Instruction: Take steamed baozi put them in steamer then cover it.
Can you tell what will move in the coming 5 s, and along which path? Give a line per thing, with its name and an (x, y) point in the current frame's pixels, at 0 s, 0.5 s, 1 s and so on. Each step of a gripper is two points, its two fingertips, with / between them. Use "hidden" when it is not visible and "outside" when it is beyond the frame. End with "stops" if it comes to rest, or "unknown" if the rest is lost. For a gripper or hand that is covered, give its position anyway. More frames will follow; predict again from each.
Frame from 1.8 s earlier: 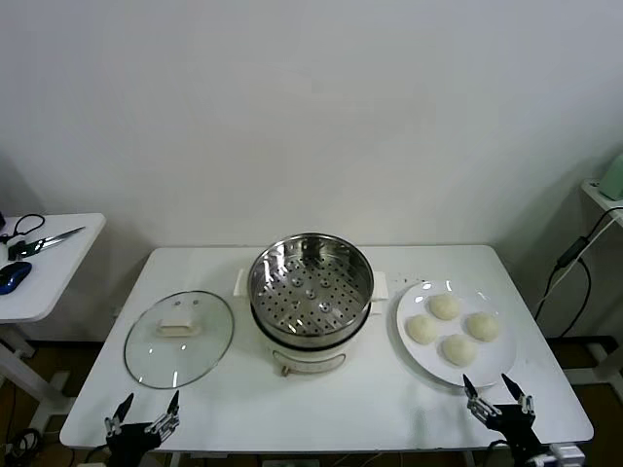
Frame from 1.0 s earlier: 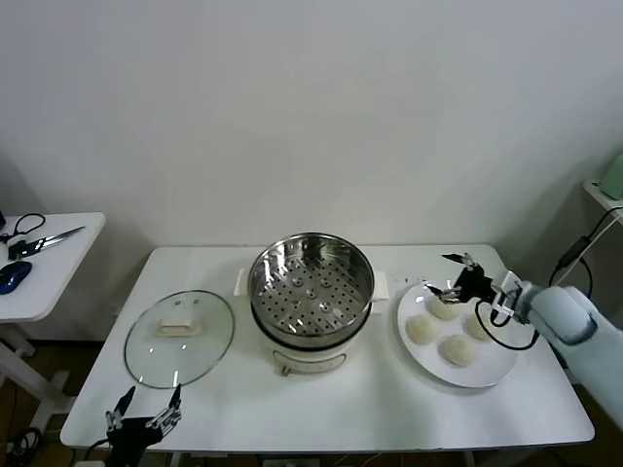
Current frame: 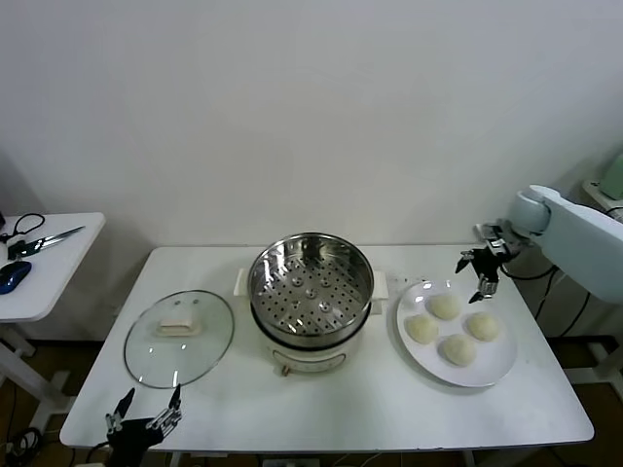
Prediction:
white baozi: (444, 306) (444, 306) (444, 306) (443, 288) (432, 272) (378, 268) (323, 263) (314, 266) stops
robot's right gripper: (459, 278)/(470, 308) (449, 290)/(458, 319) (447, 294)/(454, 320) (443, 290)/(450, 314) (423, 229)/(439, 253) (342, 236)/(373, 250) (307, 261)/(336, 266) (303, 263)/(331, 266) (300, 260)/(332, 266) (340, 223)/(373, 241) (428, 255)/(447, 288)

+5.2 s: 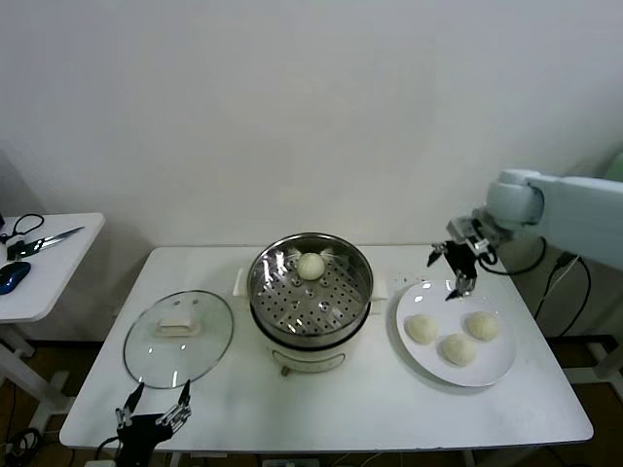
white baozi: (422, 329) (422, 329) (421, 314) (419, 288) (417, 263) (372, 257) (297, 265) (283, 286) stops
robot's right gripper: (435, 280)/(448, 314) (433, 303)/(441, 336) (423, 312)/(428, 343) (422, 313)/(426, 339) (419, 261)/(427, 288) (343, 220)/(350, 250) (289, 257)/(294, 287) (280, 276)/(285, 304) (284, 263)/(291, 297) (386, 247)/(398, 281) (463, 301)/(475, 336)

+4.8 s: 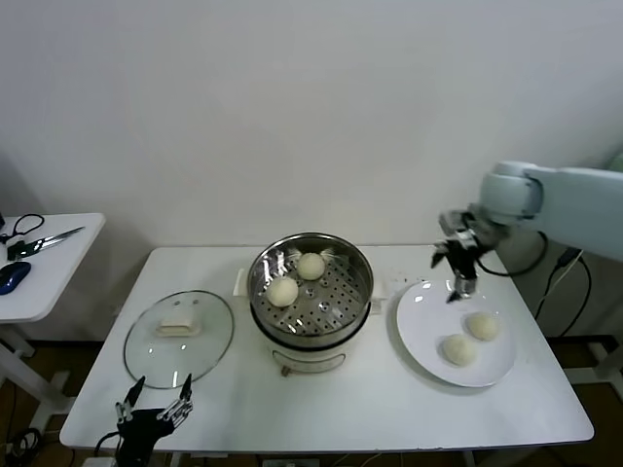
white baozi: (458, 349) (458, 349) (458, 349) (457, 348) (447, 312) (396, 278) (335, 283) (314, 311) (309, 319) stops
robot's right gripper: (448, 280)/(460, 315) (467, 319)/(478, 355) (462, 331)/(471, 366) (457, 335)/(463, 363) (447, 305)/(457, 331) (376, 246)/(400, 266) (314, 288)/(345, 295) (300, 315)/(329, 316) (291, 318)/(328, 320) (350, 263)/(386, 280) (458, 265)/(479, 297)

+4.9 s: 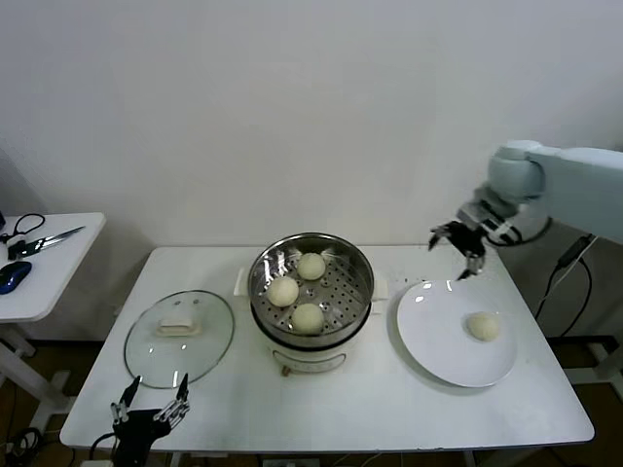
white baozi: (483, 326) (482, 326) (480, 326) (471, 307) (457, 277) (437, 255) (396, 268) (356, 282) (339, 287) stops
robot's left gripper: (142, 373)/(187, 371) (143, 377)/(188, 375) (140, 381)/(185, 379) (141, 381)/(186, 378) (141, 380)/(186, 378) (142, 376)/(187, 373) (133, 374)/(180, 370) (132, 372)/(178, 368) (131, 371)/(177, 367) (128, 369)/(175, 366) (119, 348)/(167, 346)
robot's right gripper: (443, 257)/(467, 288) (484, 291)/(499, 324) (481, 307)/(491, 338) (482, 311)/(491, 340) (480, 296)/(488, 322) (420, 230)/(428, 258) (349, 245)/(357, 274) (340, 271)/(347, 299) (339, 270)/(347, 301) (332, 253)/(337, 287) (363, 179)/(345, 210)

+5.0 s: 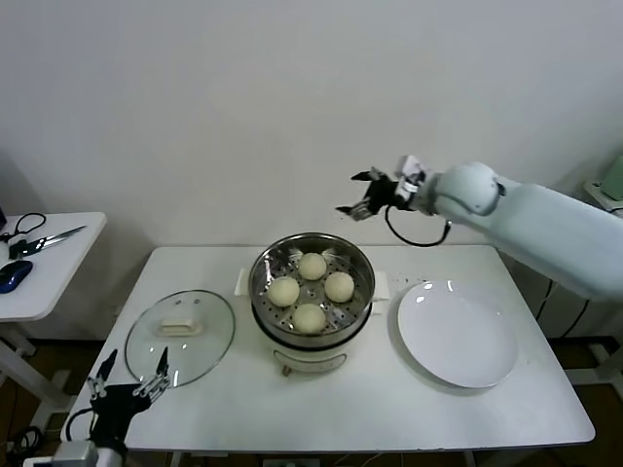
glass lid with white handle: (179, 339) (179, 339) (179, 339) (179, 339) (179, 339) (179, 339) (179, 339) (178, 337) (162, 318) (158, 275) (236, 270)
robot's left gripper: (119, 348)/(167, 346) (118, 331)/(166, 332) (95, 320)/(146, 325) (110, 328)/(145, 341) (153, 329)/(171, 347) (163, 312)/(176, 331) (162, 300)/(172, 317) (165, 309)/(168, 314) (155, 295)/(156, 297) (129, 241)/(131, 244) (212, 231)/(214, 234)
robot's right gripper: (363, 179)/(345, 210) (448, 198)/(418, 217) (512, 284)/(477, 291) (523, 334)/(484, 336) (526, 355)/(486, 356) (533, 365)/(491, 364) (528, 370)/(486, 369) (524, 369)/(483, 368) (525, 367)/(484, 366) (521, 362)/(479, 362) (519, 359)/(478, 358)

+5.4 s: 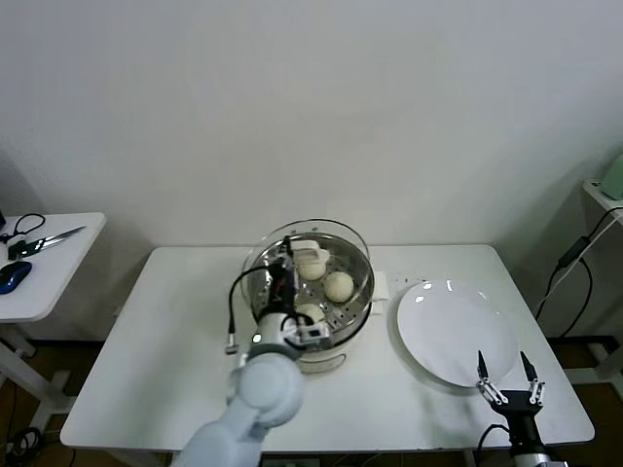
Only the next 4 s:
glass lid with white handle: (306, 273) (324, 280) (311, 283) stops
robot's left gripper: (283, 236)/(284, 239) (310, 244)/(310, 247) (300, 249)/(300, 252) (299, 250)/(299, 253) (300, 248)/(302, 260) (296, 249)/(310, 278) (230, 252)/(268, 275) (153, 313)/(196, 319) (155, 351)/(196, 352)
robot's right gripper: (518, 357)/(476, 356) (522, 357)/(481, 356) (521, 358)/(480, 357) (521, 358)/(479, 357) (519, 358)/(478, 356) (512, 359)/(472, 358) (503, 356)/(463, 355) (496, 357)/(457, 357) (492, 360)/(454, 360)

